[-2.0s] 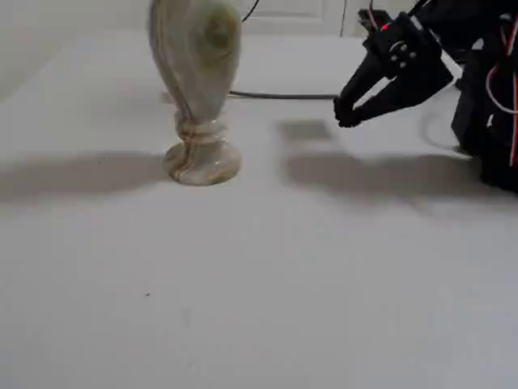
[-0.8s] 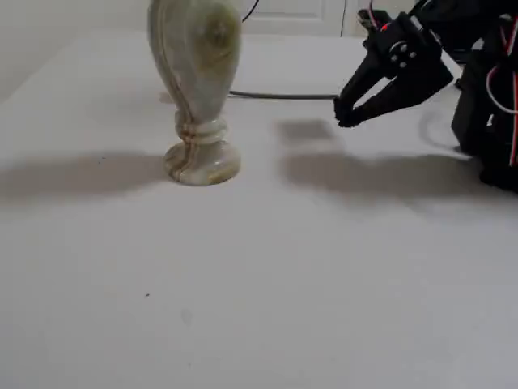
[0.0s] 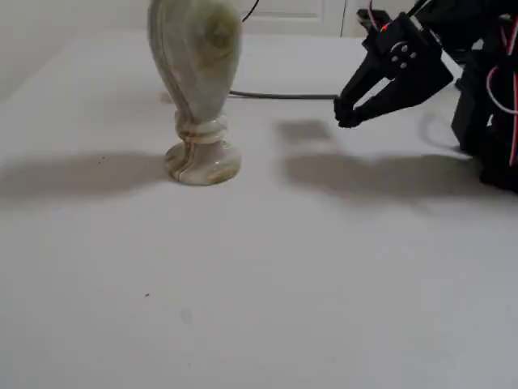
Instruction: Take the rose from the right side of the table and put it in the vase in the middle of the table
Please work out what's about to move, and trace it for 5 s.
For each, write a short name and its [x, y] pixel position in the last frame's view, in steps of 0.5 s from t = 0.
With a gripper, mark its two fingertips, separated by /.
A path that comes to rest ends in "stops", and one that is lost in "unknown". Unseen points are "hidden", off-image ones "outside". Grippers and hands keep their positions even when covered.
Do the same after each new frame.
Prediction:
rose with green stem: [248, 95] [248, 95] [248, 95] [248, 95] [248, 95] [248, 95] [248, 95] [241, 100] [237, 63] hidden hidden
black robot gripper: [338, 117]/[341, 124] [320, 105]/[330, 119] [276, 57]/[296, 81] [220, 12]/[253, 41] [199, 58]/[238, 73] [194, 86]/[229, 92] [197, 101]/[226, 108] [221, 113]/[228, 116] [215, 70]/[221, 74] outside outside

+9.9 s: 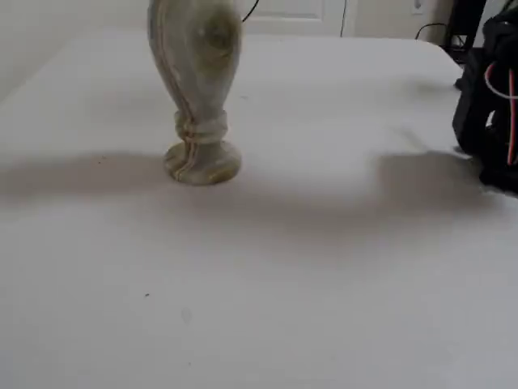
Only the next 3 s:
black robot gripper: outside outside outside [334, 89]/[337, 97] [334, 100]/[338, 108] stops

